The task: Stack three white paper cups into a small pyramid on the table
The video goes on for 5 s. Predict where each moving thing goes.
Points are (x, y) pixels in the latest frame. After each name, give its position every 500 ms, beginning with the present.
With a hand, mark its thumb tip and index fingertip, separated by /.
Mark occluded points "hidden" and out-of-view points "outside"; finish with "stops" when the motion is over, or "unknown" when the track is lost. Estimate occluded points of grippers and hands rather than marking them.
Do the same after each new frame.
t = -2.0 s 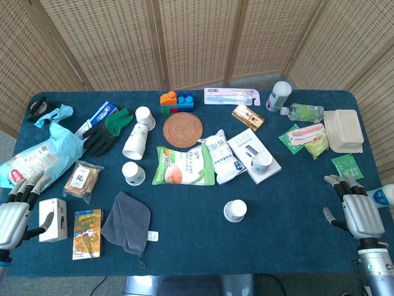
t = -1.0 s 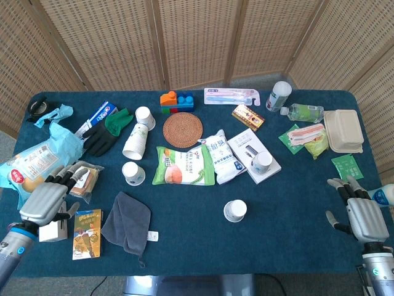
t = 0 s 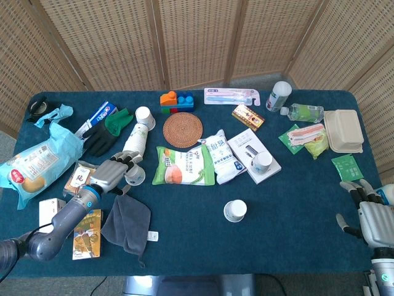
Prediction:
white paper cup: (134, 173) (134, 173) (133, 176) (135, 175) (142, 179) (164, 198) (178, 206) (191, 208) (202, 209) (209, 209) (212, 209)
left hand: (130, 186)/(141, 158) (133, 184)/(145, 158) (134, 183)/(144, 165) (135, 181)/(144, 166) (141, 184)/(150, 169) (162, 204)/(174, 191) (176, 213)/(189, 200) (189, 214)/(202, 202) (201, 214)/(214, 203) (209, 215)/(222, 204) (212, 215)/(224, 204)
right hand: (338, 215)/(340, 183) (338, 216)/(341, 184) (339, 216)/(342, 185) (338, 216)/(341, 185) (337, 215)/(340, 184) (331, 215)/(332, 183) (328, 217)/(328, 185) (329, 218)/(329, 186) (331, 219)/(331, 187) (332, 219)/(333, 187) (335, 220)/(336, 187)

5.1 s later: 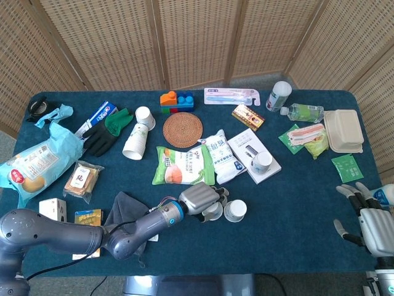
left hand: (212, 215)/(225, 204) (212, 215)/(228, 202) (205, 212)/(226, 192) (179, 203)/(200, 176) (131, 197)/(146, 165) (87, 197)/(94, 161) (76, 196)/(81, 158) (72, 195)/(77, 158) (72, 194)/(76, 158) (65, 195)/(67, 158) (65, 195)/(66, 159)
right hand: (336, 220)/(337, 187) (337, 221)/(338, 188) (336, 219)/(338, 186) (326, 212)/(326, 178) (303, 201)/(300, 164) (283, 190)/(275, 155) (267, 183)/(256, 150) (261, 179)/(247, 147) (261, 176)/(247, 147) (259, 173)/(248, 149) (260, 169)/(254, 155)

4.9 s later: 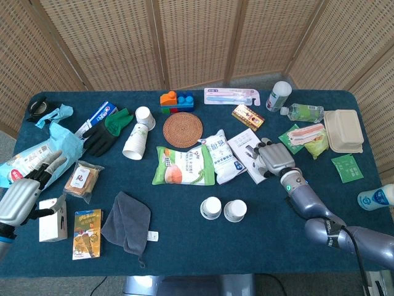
white paper cup: (263, 162) (266, 163) (266, 166) (259, 178) (250, 186) (242, 194) (233, 200) (226, 202) (222, 202) stops
right hand: (260, 169)/(253, 154) (260, 170)/(256, 158) (260, 173)/(257, 162) (255, 182)/(251, 172) (247, 192)/(241, 181) (240, 201)/(232, 190) (231, 208)/(223, 197) (223, 211)/(215, 199) (220, 211)/(211, 199) stops

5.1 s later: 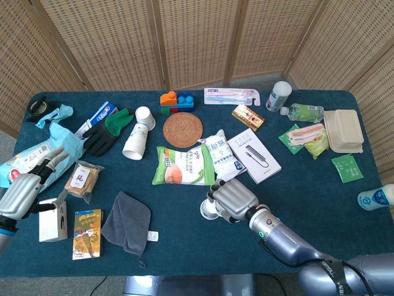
left hand: (66, 190)/(68, 154) (67, 190)/(68, 154) (67, 190)/(69, 154) (67, 190)/(69, 154) (67, 191)/(68, 155) (64, 193)/(64, 156) (60, 194)/(60, 156) (54, 196)/(53, 158) (46, 203)/(43, 165) (37, 214)/(32, 177) (31, 226)/(25, 190)
right hand: (222, 212)/(210, 199) (224, 213)/(208, 195) (226, 214)/(206, 192) (230, 218)/(206, 187) (234, 215)/(212, 183) (244, 208)/(223, 174) (259, 196)/(243, 162) (276, 189)/(266, 155) (293, 187)/(287, 154) (309, 190)/(308, 156) (326, 194)/(331, 160)

